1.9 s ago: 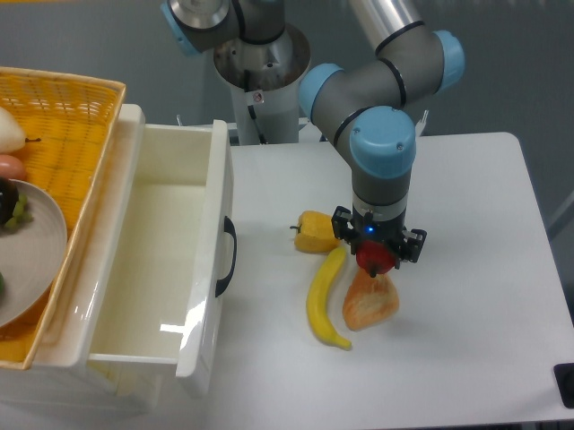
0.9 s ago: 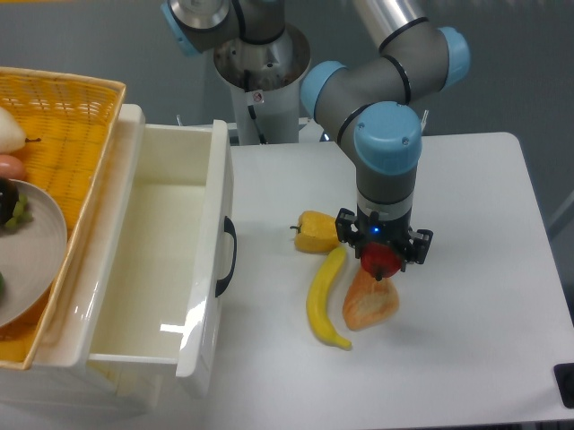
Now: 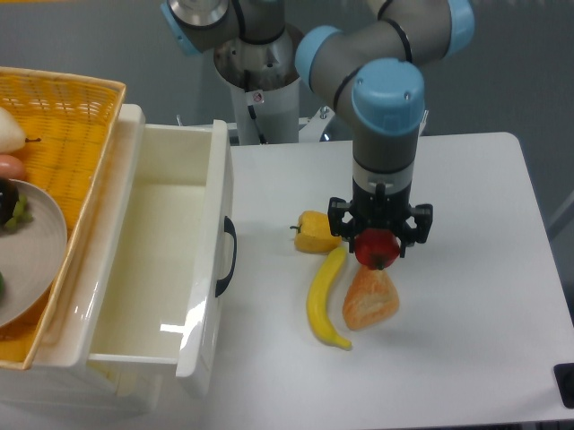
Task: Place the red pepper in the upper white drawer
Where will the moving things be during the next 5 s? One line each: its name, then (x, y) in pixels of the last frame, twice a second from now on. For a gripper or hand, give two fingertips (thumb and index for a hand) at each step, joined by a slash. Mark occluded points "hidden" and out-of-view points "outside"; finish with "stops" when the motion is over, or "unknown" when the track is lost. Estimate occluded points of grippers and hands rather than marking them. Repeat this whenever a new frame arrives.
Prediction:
red pepper: (377, 247) (352, 233) (303, 220) (271, 206) (249, 205) (225, 207) (212, 206) (196, 206) (187, 210) (182, 213) (175, 214)
gripper: (392, 254)/(365, 252) (369, 237)/(342, 241) (316, 227)/(287, 232) (278, 211)/(249, 216) (260, 211)/(233, 217) (235, 215)/(208, 221) (223, 210)/(196, 216) (206, 212)/(178, 216) (200, 215)/(172, 219) (195, 219)/(167, 223) (189, 219)/(160, 222)

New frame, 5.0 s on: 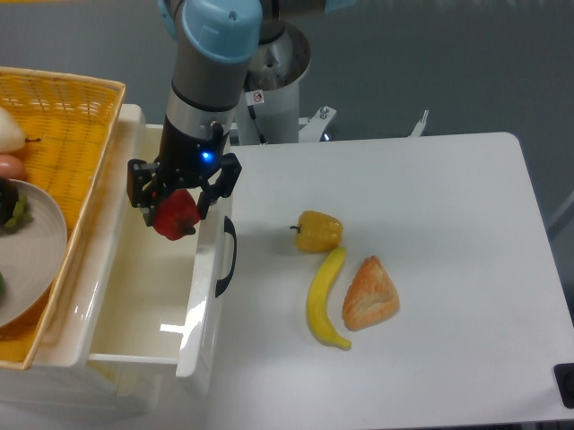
gripper: (189, 219)/(160, 222) (184, 223)/(155, 227) (188, 224)/(154, 228) (189, 223)/(151, 227) (188, 223)/(150, 227) (184, 220)/(144, 223) (190, 219)/(149, 223) (189, 220)/(148, 223) (190, 217)/(147, 221) (192, 219)/(149, 222) (195, 218)/(153, 221)

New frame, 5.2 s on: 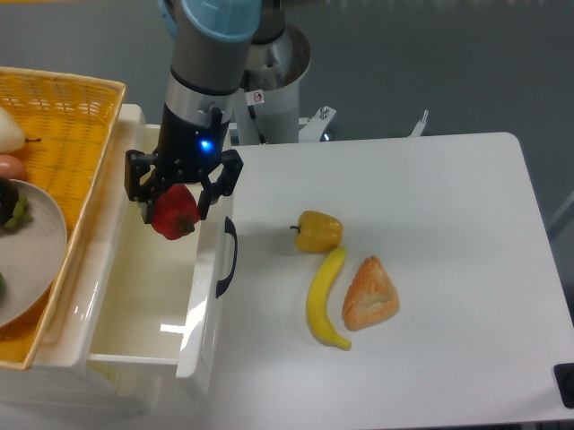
red pepper: (175, 211) (175, 211) (176, 211) (175, 211) (179, 211) (180, 206) (183, 210) (186, 214) (188, 215) stops
gripper: (194, 219)/(156, 222) (192, 219)/(157, 221) (194, 218)/(155, 221) (196, 218)/(153, 221) (201, 218)/(158, 221) (201, 214)/(158, 216) (205, 217)/(162, 220) (207, 222)/(164, 225) (210, 224)/(166, 226) (211, 224)/(169, 227) (207, 225)/(175, 227)

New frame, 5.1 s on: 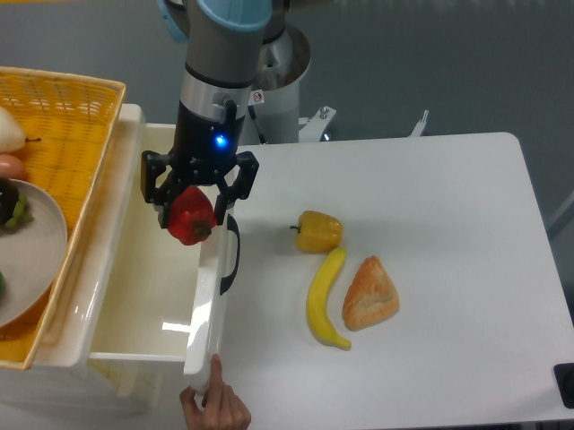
red pepper: (191, 216) (191, 216) (192, 215) (194, 213) (195, 213) (202, 213) (213, 211) (215, 211) (206, 211) (205, 214) (207, 217)
white drawer with black handle: (149, 251) (149, 251) (165, 253) (182, 255) stops
human hand: (188, 391)/(215, 357) (230, 340)/(245, 305) (250, 310)/(258, 283) (264, 308)/(271, 288) (279, 378)/(301, 360) outside outside outside outside outside outside
gripper: (206, 225)/(175, 227) (211, 225)/(171, 227) (206, 224)/(178, 226) (211, 223)/(175, 225) (212, 224)/(177, 226) (216, 223)/(182, 226) (237, 219)/(203, 223) (231, 217)/(195, 219) (222, 221)/(186, 223) (224, 224)/(187, 226) (226, 228)/(189, 230)

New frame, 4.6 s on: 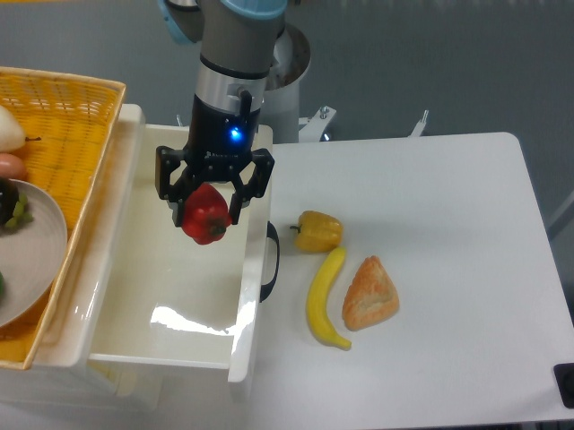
red pepper: (205, 214) (207, 217) (209, 220) (210, 223) (209, 224) (213, 223) (239, 224) (248, 224) (245, 223) (239, 223) (234, 224)
gripper: (224, 225)/(187, 227) (226, 229)/(189, 231) (228, 230)/(191, 232) (209, 235)/(208, 235) (229, 234)/(190, 237) (228, 233)/(186, 235) (261, 233)/(222, 237) (267, 233)/(232, 237) (260, 232)/(226, 235) (251, 233)/(217, 236) (250, 233)/(216, 236)

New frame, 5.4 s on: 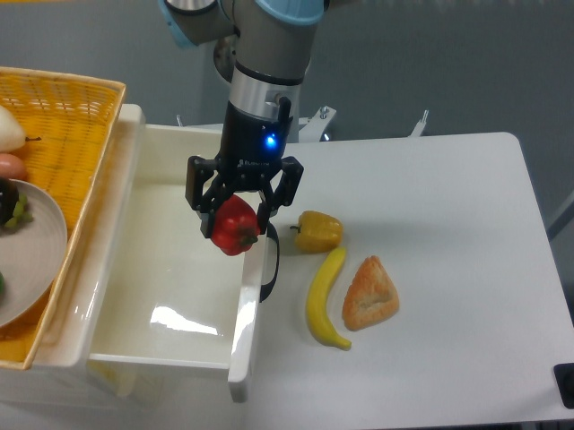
red pepper: (234, 225) (237, 226) (243, 228) (287, 218) (330, 207) (383, 179) (420, 157) (442, 140) (449, 123) (469, 104) (485, 89)
gripper: (250, 235)/(216, 238) (251, 236)/(216, 238) (256, 238)/(222, 242) (295, 231)/(262, 240) (345, 208)/(316, 222) (400, 174)/(375, 189) (434, 151)/(412, 171) (453, 133)/(435, 154) (462, 115)/(448, 138) (508, 65)/(502, 88) (489, 91)/(481, 113)

